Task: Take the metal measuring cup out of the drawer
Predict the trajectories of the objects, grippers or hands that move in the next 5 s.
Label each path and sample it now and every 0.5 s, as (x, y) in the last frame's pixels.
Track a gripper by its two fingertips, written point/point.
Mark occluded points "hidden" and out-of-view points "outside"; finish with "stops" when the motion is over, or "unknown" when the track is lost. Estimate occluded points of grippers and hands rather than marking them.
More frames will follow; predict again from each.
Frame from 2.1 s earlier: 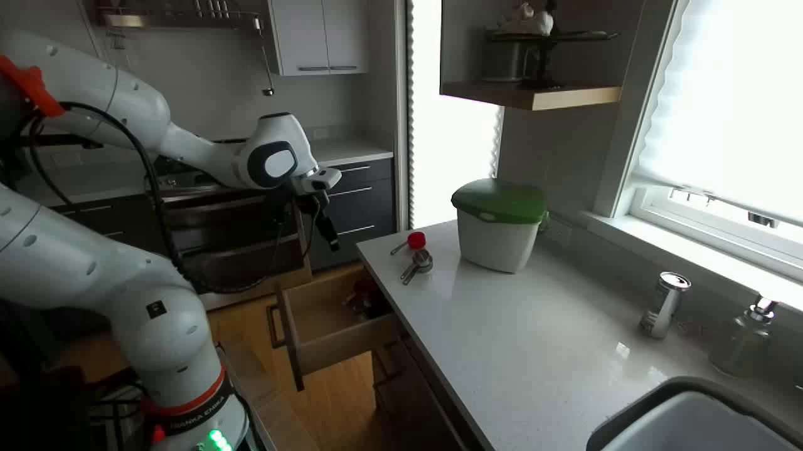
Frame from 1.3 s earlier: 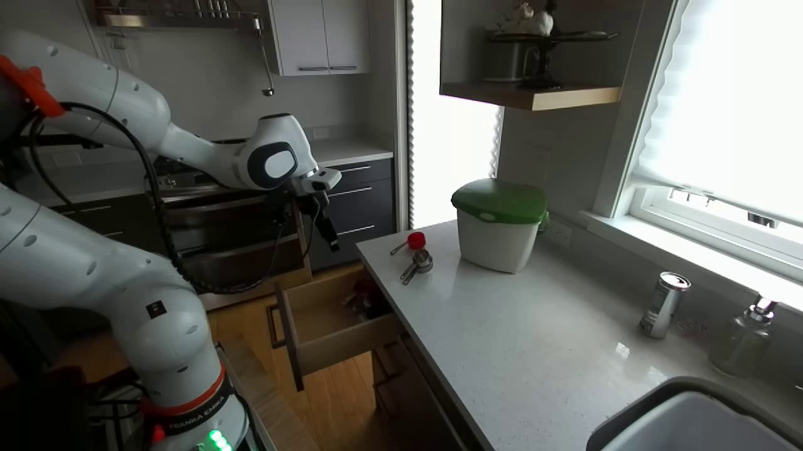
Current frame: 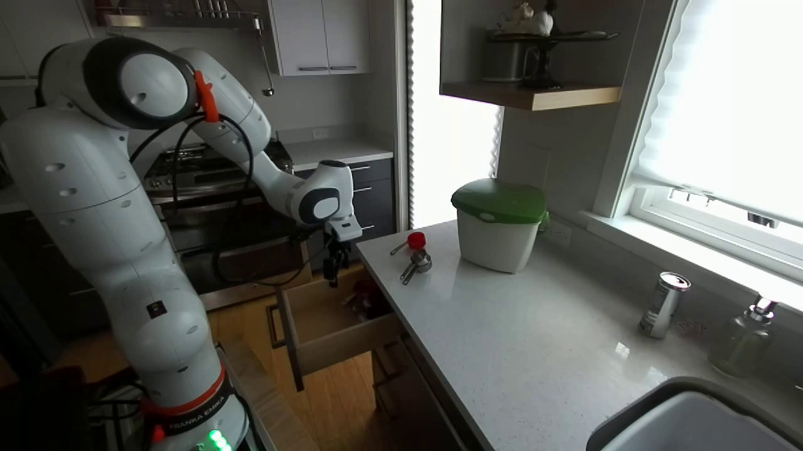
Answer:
gripper: (335, 286)/(345, 269) (336, 286)/(348, 269) (345, 296)/(358, 279) (346, 310)/(362, 292) (350, 314)/(367, 294) (355, 321)/(371, 299) (355, 333)/(370, 311) (359, 328)/(367, 316) (359, 326)/(366, 315) (352, 329)/(356, 322) (352, 330)/(356, 323)

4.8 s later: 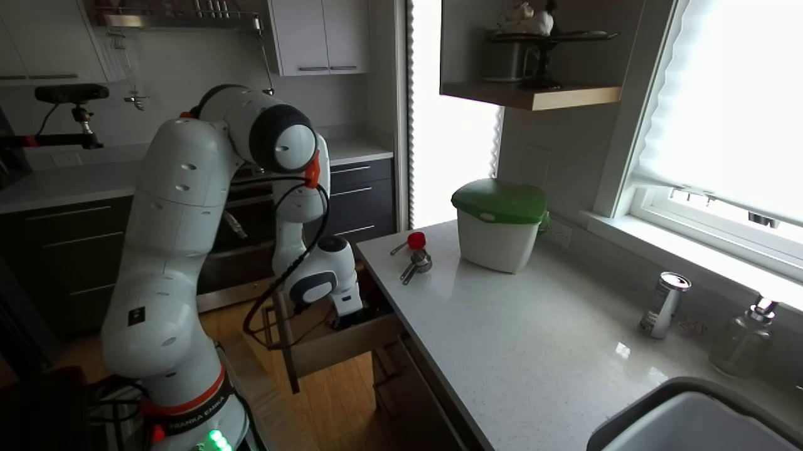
small metal measuring spoon: (335, 326) (338, 324) (339, 323) (339, 323) (339, 323) (339, 323) (339, 323) (337, 324) (336, 324) (325, 329) (312, 336)
gripper: (349, 331)/(353, 324) (354, 327)/(361, 317) (351, 317)/(364, 296) (347, 309)/(358, 289) (346, 311)/(359, 291) (351, 307)/(364, 290) (358, 310)/(370, 295) (362, 308)/(371, 296) (360, 310)/(370, 297) (346, 319)/(355, 310) (337, 335)/(349, 323)

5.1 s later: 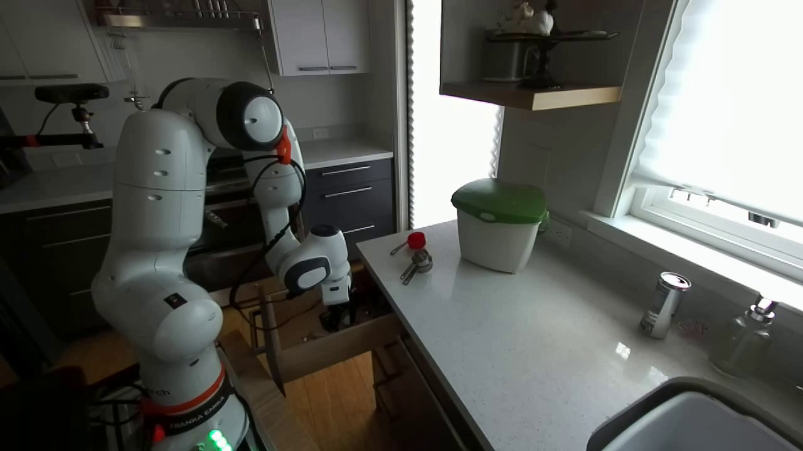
metal measuring cup: (351, 317) (351, 317) (351, 317) (351, 317) (351, 317) (351, 317) (350, 312) (349, 292) (358, 265) (366, 256) (388, 262)
gripper: (337, 333)/(352, 318) (339, 321)/(354, 304) (342, 317)/(356, 300) (346, 321)/(359, 304) (349, 326)/(360, 311) (352, 326)/(360, 315) (349, 326)/(358, 315) (345, 300)/(352, 288) (360, 263)/(366, 252) (359, 264)/(365, 253) (387, 263)/(394, 253)

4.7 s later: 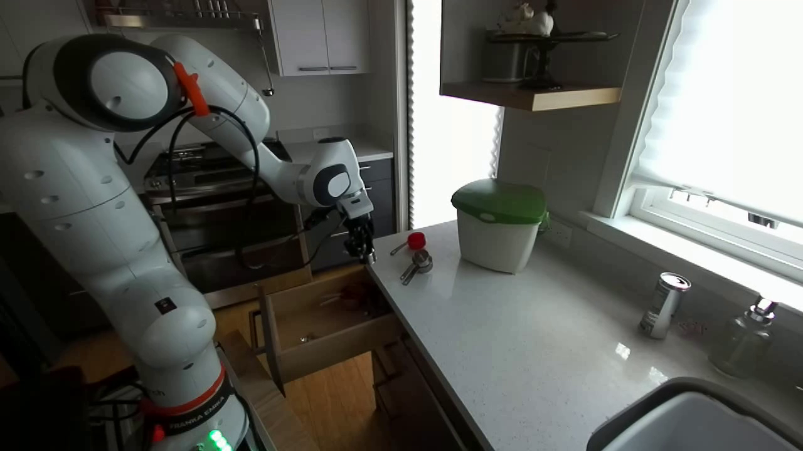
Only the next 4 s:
metal measuring cup: (369, 256) (405, 268) (420, 292) (433, 298) (439, 301) stops
gripper: (365, 262)/(372, 251) (402, 272)/(411, 261) (414, 297)/(426, 288) (425, 310)/(440, 302) (432, 304)/(448, 296) (433, 307)/(450, 299) (427, 304)/(453, 289) (417, 280)/(439, 259) (396, 265)/(407, 241)

